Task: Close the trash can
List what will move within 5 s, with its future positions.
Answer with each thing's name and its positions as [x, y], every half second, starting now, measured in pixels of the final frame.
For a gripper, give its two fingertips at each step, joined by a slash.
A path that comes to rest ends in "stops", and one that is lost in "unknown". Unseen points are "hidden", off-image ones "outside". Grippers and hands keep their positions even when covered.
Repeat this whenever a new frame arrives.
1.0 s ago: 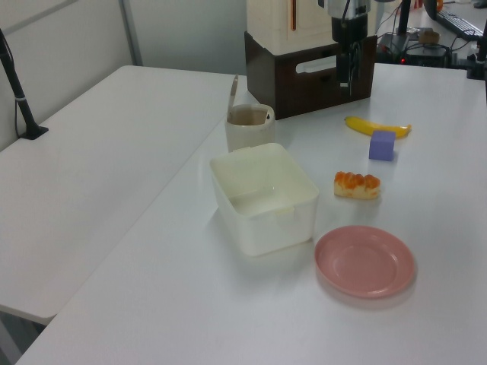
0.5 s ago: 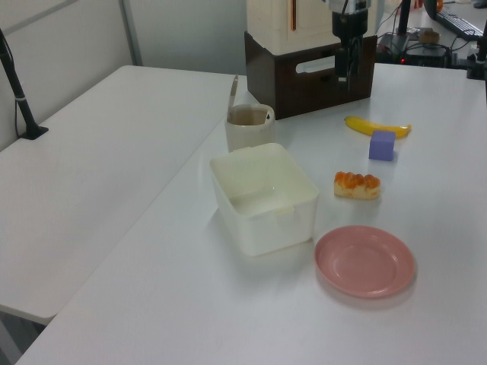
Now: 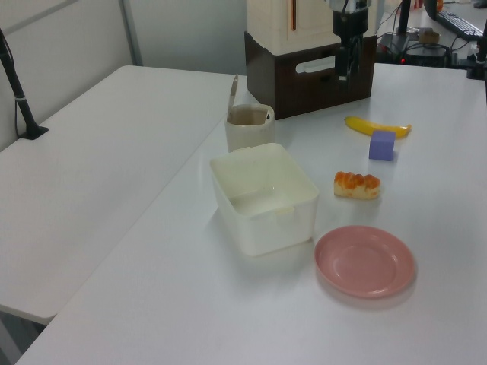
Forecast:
gripper: [353, 72]/[344, 88] [353, 72]/[344, 88] [350, 71]/[340, 87] [342, 80]/[336, 89] [310, 67]/[309, 68] [261, 42]/[261, 42] [230, 56]/[229, 56] [227, 80]/[227, 80] [246, 104]/[246, 104] [251, 114]/[251, 114] [255, 97]/[252, 100]

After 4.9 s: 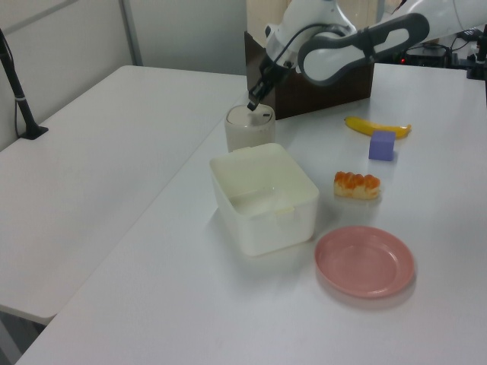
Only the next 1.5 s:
gripper: [252, 108]/[251, 109] [299, 83]/[287, 93] [349, 67]/[336, 81] [356, 71]/[345, 85]

